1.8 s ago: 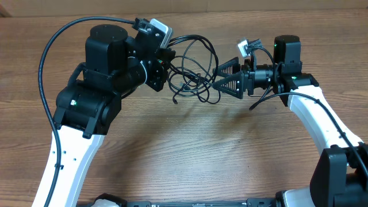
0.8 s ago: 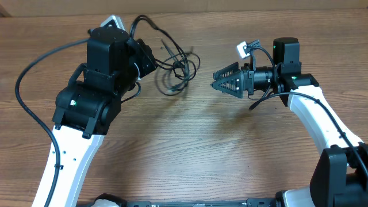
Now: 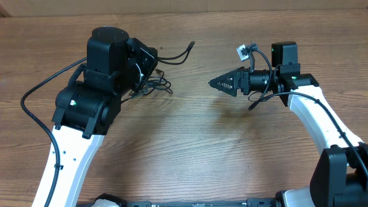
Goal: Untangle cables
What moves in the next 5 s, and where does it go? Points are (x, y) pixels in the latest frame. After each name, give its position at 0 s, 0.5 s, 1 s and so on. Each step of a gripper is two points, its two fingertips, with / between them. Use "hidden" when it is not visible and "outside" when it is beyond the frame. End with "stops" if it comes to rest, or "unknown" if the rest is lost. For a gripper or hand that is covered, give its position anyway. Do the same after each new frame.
black cable with silver plugs: (160, 71) (158, 103) (158, 103) (158, 103) (158, 103) (158, 103) (158, 103) (158, 103) (155, 89) (164, 46) (172, 62)
black cable with angled plug: (151, 85) (145, 115) (145, 115) (145, 115) (145, 115) (145, 115) (145, 115) (145, 115) (145, 106) (161, 60) (169, 75)
thin black USB cable: (155, 86) (167, 132) (167, 132) (167, 132) (167, 132) (167, 132) (167, 132) (167, 133) (165, 126) (171, 87) (177, 95)
robot's left gripper: (155, 52)/(155, 52) (129, 94)/(159, 78) (127, 97)/(158, 88) (133, 108)/(160, 104) (139, 109)/(156, 105) (143, 105)/(160, 96) (143, 106)/(159, 97) (151, 102)/(151, 102) (150, 72)/(150, 72) (150, 31)/(151, 31) (158, 43)/(158, 43)
robot's right gripper: (212, 84)/(220, 78) (212, 83)/(221, 78) (212, 83)/(222, 78) (213, 83)/(224, 79) (213, 83)/(224, 79) (213, 83)/(224, 79) (213, 84)/(224, 80) (213, 84)/(224, 80) (213, 87)/(225, 84) (211, 92)/(222, 91) (211, 84)/(211, 77)

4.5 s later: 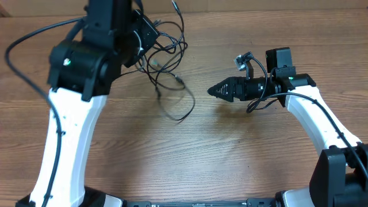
black cable with silver plugs: (164, 46) (172, 62) (179, 79) (186, 95) (188, 86) (190, 78) (177, 66) (155, 64) (144, 64) (140, 61) (140, 63)
black cable with angled plug: (161, 60) (169, 75) (178, 90) (186, 105) (193, 102) (200, 100) (201, 99) (199, 100) (197, 101) stops
thin black USB cable: (171, 87) (177, 95) (183, 103) (190, 112) (194, 108) (197, 105) (198, 103) (197, 103) (194, 102) (190, 101) (190, 101)
robot's left gripper: (150, 31)/(151, 31) (158, 43)/(158, 43) (189, 57)/(189, 57) (221, 53)/(221, 53) (215, 49)/(215, 49) (192, 41)/(192, 41) (151, 24)/(151, 23) outside outside outside outside
robot's right gripper: (211, 92)/(222, 91) (211, 84)/(211, 77) (202, 80)/(200, 74) (187, 84)/(197, 86) (197, 91)/(216, 95) (206, 92)/(228, 97) (210, 92)/(233, 97) (216, 91)/(241, 96) (215, 88)/(240, 93) (192, 73)/(207, 65) (170, 87)/(173, 63)

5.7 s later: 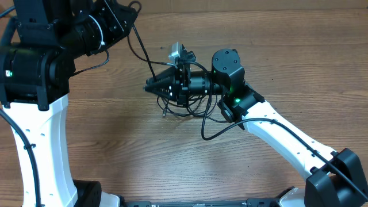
black cable with silver plugs: (149, 63) (147, 81) (144, 69) (176, 51) (208, 33) (234, 30) (260, 30) (278, 31) (263, 35) (251, 28) (243, 30)
black cable with angled plug: (195, 101) (195, 101) (195, 102) (199, 100) (202, 97) stops
thin black USB cable: (190, 101) (190, 101) (191, 103) (198, 103) (206, 102) stops
robot's left gripper: (135, 13)/(135, 13) (103, 44)/(132, 20) (91, 70)/(122, 47) (95, 78)/(125, 56) (143, 76)/(175, 70) (173, 78)/(202, 84) (175, 90)/(201, 95) (179, 93)/(205, 97) stops
robot's right gripper: (147, 85)/(148, 84) (146, 83)/(146, 83) (147, 38)/(147, 38) outside outside outside outside outside outside outside outside

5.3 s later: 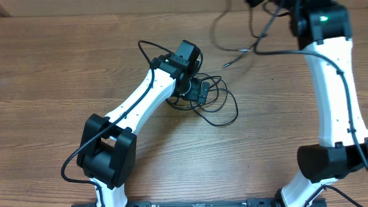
black cable with silver plugs: (238, 32) (224, 32) (269, 38) (303, 46) (319, 52) (319, 52) (319, 52) (319, 52) (318, 50) (320, 47) (321, 45)
robot's right gripper: outside outside (318, 11)/(318, 11) outside outside (337, 63)/(355, 78) (315, 69)/(338, 80) (308, 78)/(331, 88) (314, 70)/(338, 80) (319, 60)/(343, 69) (319, 58)/(343, 67)

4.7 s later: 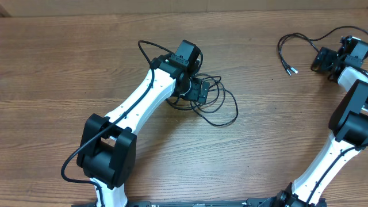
black cable with angled plug: (202, 97) (202, 97) (202, 97) (202, 97) (202, 97) (202, 97) (202, 97) (199, 97) (197, 97) (202, 91) (232, 56)
thin black USB cable: (207, 102) (207, 102) (207, 102) (207, 102) (207, 102) (207, 102) (207, 102) (206, 103) (205, 107) (207, 105) (224, 83)
robot's right gripper: (320, 56)/(344, 65) (314, 63)/(337, 72) (310, 37)/(332, 45) (259, 54)/(277, 59) (222, 61)/(243, 64) (223, 89)/(243, 81) (219, 90)/(227, 70) (214, 88)/(214, 82) (213, 85)/(213, 85) (226, 74)/(226, 74) (241, 35)/(241, 35)

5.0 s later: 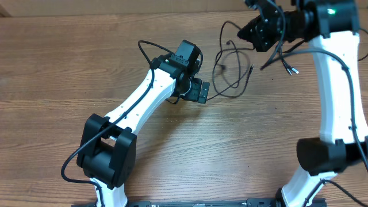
black cable with angled plug: (232, 56) (237, 53) (251, 38) (255, 44) (258, 47) (262, 49) (262, 55) (250, 58) (246, 60) (266, 59) (286, 57)
thin black USB cable: (224, 83) (221, 89) (237, 76) (239, 90) (239, 92) (238, 98) (225, 103) (219, 113) (220, 121) stops
robot's left gripper: (179, 93)/(205, 97) (179, 93)/(205, 97) (179, 93)/(205, 97) (179, 93)/(205, 97) (181, 92)/(206, 96) (201, 77)/(220, 83) (206, 70)/(218, 73) (211, 73)/(231, 76) (205, 84)/(230, 89) (199, 87)/(224, 92) (199, 87)/(224, 92)
robot's right gripper: (241, 35)/(241, 35) (253, 26)/(253, 26) (276, 5)/(276, 5) (280, 8)/(280, 8) (283, 10)/(283, 10) (291, 14)/(291, 14) (278, 19)/(278, 19) (271, 24)/(271, 24) (273, 23)/(273, 23) (310, 12)/(310, 12) (347, 11)/(347, 11)

